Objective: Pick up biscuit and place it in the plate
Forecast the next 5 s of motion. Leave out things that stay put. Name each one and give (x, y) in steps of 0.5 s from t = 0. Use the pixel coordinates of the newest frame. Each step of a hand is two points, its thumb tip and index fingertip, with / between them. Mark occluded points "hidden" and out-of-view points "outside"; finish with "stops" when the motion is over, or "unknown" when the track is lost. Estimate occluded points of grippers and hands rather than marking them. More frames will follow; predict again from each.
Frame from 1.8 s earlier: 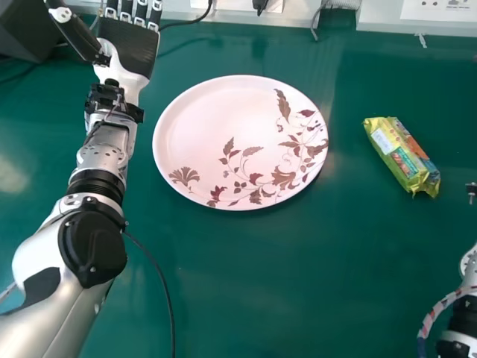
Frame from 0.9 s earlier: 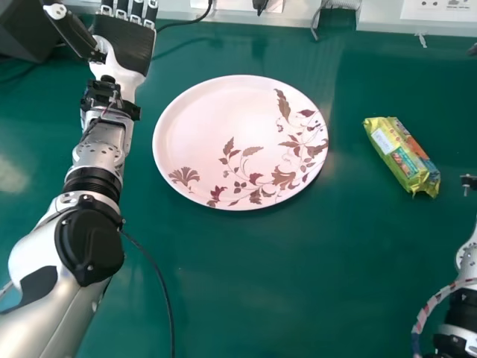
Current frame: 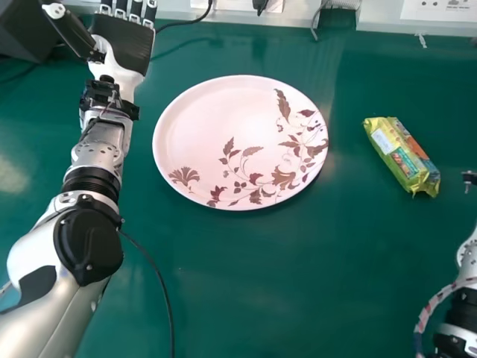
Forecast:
robot's right hand: outside outside outside outside outside outside outside outside outside outside (470, 8)

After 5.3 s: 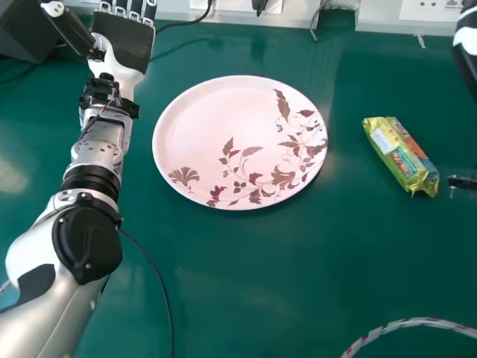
right hand: (470, 0)/(476, 0) (447, 2)/(463, 5) (433, 12)/(446, 20) (421, 26)/(435, 37) (408, 39)/(424, 47) (394, 56)/(411, 60) (382, 69)/(400, 73) (374, 81)/(392, 82) (371, 88)/(389, 80) (363, 94)/(393, 82) (350, 101)/(398, 88)

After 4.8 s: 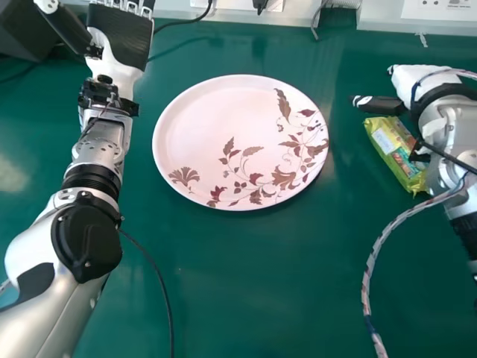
left hand: (31, 0)/(104, 0) (31, 0)/(108, 0) (30, 0)/(108, 0) (26, 0)/(104, 0) (23, 0)/(100, 0) (23, 0)/(100, 0) (23, 0)/(100, 0) (24, 0)/(101, 0) (23, 0)/(99, 0) stops
right hand: (351, 99)/(397, 86) (348, 105)/(400, 90) (347, 110)/(403, 97) (354, 123)/(408, 114) (359, 122)/(413, 117) (356, 123)/(409, 119) (352, 124)/(407, 115) (348, 125)/(405, 110) (352, 134)/(410, 123) (357, 143)/(416, 134) (361, 152)/(422, 141)

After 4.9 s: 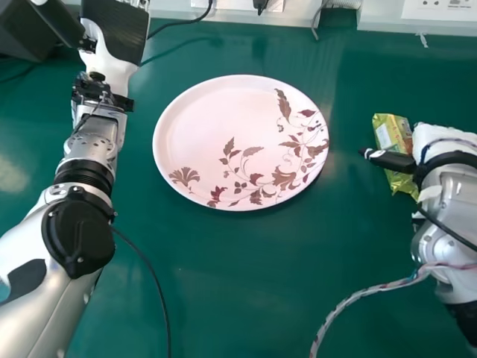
left hand: (19, 0)/(97, 0) (17, 0)/(95, 0) (13, 0)/(92, 0) (8, 0)/(87, 0) (6, 0)/(85, 0) (4, 0)/(83, 0) (11, 0)/(90, 0) (13, 0)/(91, 0) (11, 0)/(89, 0) stops
right hand: (361, 151)/(421, 139) (364, 157)/(427, 145) (366, 160)/(429, 148) (388, 154)/(424, 145) (385, 157)/(421, 145) (383, 160)/(419, 146) (388, 157)/(419, 145) (391, 156)/(421, 145) (388, 154)/(419, 144) (386, 152)/(417, 144) (385, 149)/(417, 143)

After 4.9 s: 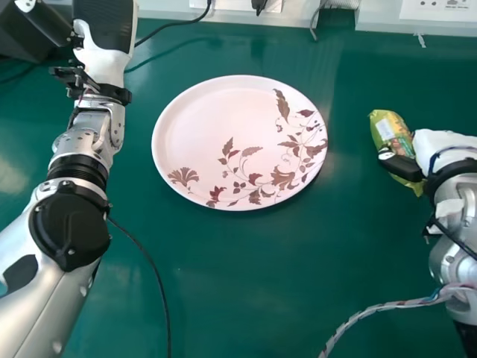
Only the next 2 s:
yellow-green biscuit packet: (400, 151) (404, 145) (406, 137) (404, 124) (396, 107)
left hand: (8, 0)/(86, 0) (9, 0)/(87, 0) (17, 0)/(95, 0) (35, 0)/(110, 0) (43, 0)/(116, 0)
right hand: (384, 151)/(416, 144) (388, 144)/(421, 138) (390, 136)/(423, 130) (388, 125)/(421, 117) (382, 110)/(415, 101)

